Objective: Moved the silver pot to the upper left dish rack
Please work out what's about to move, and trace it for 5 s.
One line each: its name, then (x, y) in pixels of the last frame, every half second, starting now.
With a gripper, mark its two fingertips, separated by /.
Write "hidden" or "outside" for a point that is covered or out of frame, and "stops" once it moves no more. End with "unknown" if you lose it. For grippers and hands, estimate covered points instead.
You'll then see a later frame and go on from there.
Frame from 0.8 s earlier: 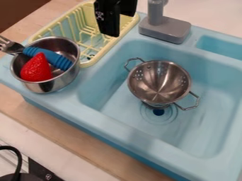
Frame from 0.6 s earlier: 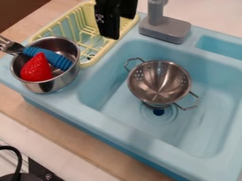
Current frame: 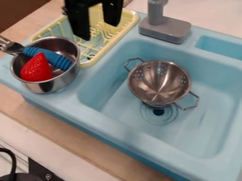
silver pot: (45, 65) (45, 65) (45, 65) (44, 66) (42, 67) (43, 65) (45, 59) (53, 50) (66, 40) (79, 31) (83, 30)
red strawberry: (37, 69) (37, 69) (37, 69) (35, 70) (34, 71) (35, 68) (36, 60) (44, 50) (58, 41) (72, 32) (77, 31)
blue-handled fork: (35, 53) (35, 53) (35, 53) (33, 56) (31, 58) (32, 54) (34, 46) (42, 36) (54, 28) (67, 21) (71, 20)
black robot gripper: (84, 39)/(112, 25) (67, 43)/(104, 33) (59, 53)/(98, 42) (63, 57)/(95, 46) (66, 62)/(93, 50) (73, 60)/(86, 55) (74, 56)/(83, 55) (80, 48)/(88, 47) (91, 38)/(98, 36) (101, 28)/(108, 26) (105, 28)/(112, 25)

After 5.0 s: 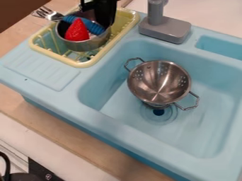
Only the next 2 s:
silver pot: (83, 30) (84, 37) (85, 40) (84, 42) (83, 44)
red strawberry: (77, 31) (79, 38) (79, 41) (83, 46) (87, 52)
blue-handled fork: (71, 20) (72, 26) (73, 28) (75, 29) (76, 30)
black robot gripper: (105, 28)/(112, 25) (106, 35)/(112, 31) (107, 37)/(113, 32) (104, 35)/(117, 26) (100, 33)/(121, 20)

